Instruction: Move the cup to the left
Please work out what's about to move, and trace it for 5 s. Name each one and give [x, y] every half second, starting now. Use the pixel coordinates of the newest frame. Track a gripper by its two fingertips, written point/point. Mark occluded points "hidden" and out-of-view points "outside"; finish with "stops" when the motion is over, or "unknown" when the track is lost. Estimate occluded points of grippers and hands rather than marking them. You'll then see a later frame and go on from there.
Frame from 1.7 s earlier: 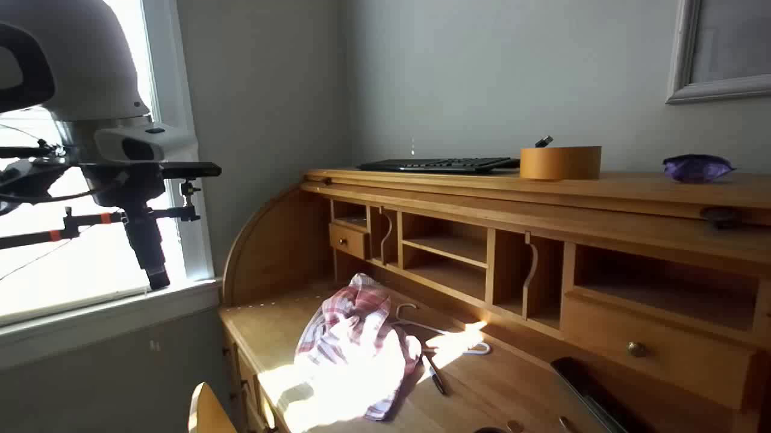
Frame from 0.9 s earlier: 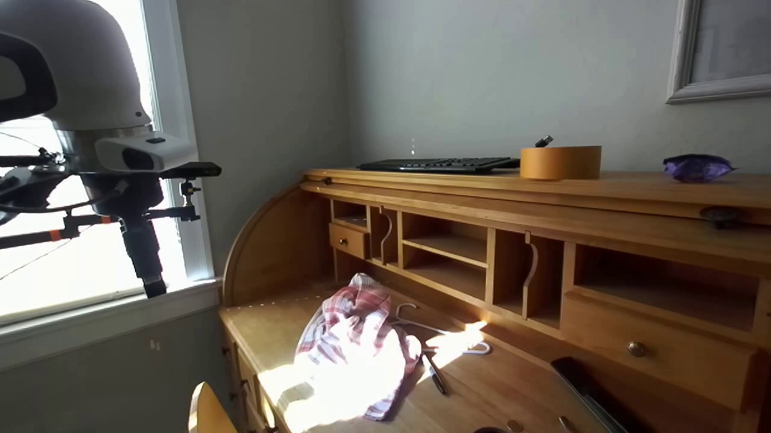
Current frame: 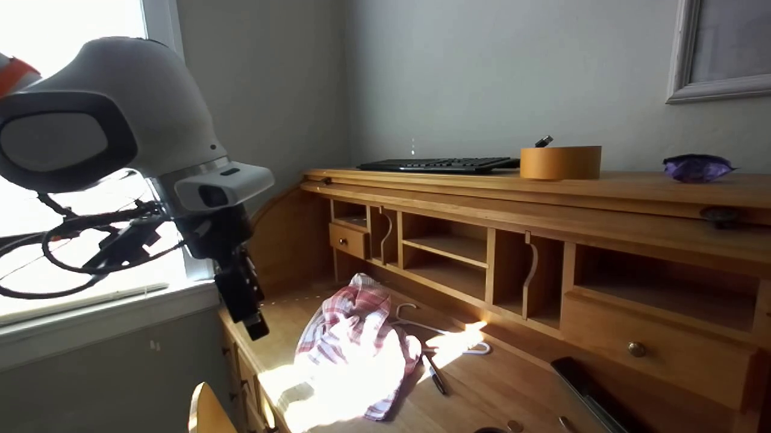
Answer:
gripper: [262, 334]/[258, 303] [332, 380]/[310, 344] [414, 383]/[361, 363] [453, 409]/[389, 395] [473, 427]/[400, 419] outside outside outside outside outside outside

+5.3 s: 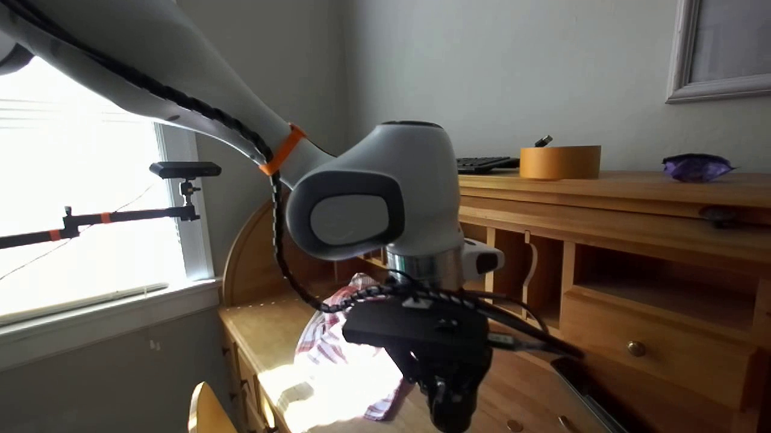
black mug: [452, 403] [380, 349] [351, 332] [335, 327] [312, 321] [286, 314] [268, 313] [273, 317] [280, 320] [282, 326] [283, 327]
gripper: [452, 416]/[440, 413] [361, 360]/[355, 355] [329, 343]/[325, 339] [309, 334]/[306, 332] [297, 327]/[294, 324] [270, 319]/[266, 317] [249, 321]/[245, 320] [263, 326]/[258, 325] [276, 328]/[270, 328] [280, 332]/[274, 334] [282, 333]/[275, 335]

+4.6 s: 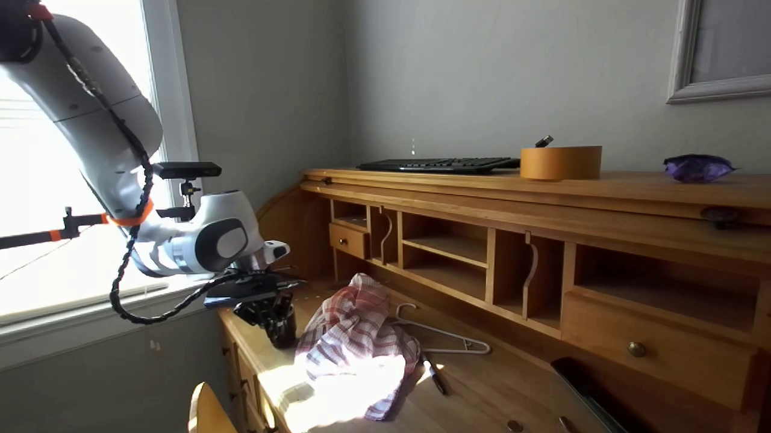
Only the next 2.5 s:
gripper: [280, 333]/[274, 334] [283, 332]/[276, 334] [297, 320]/[275, 328] [300, 311]/[264, 324] [301, 253]/[261, 261] [341, 192]/[299, 200]

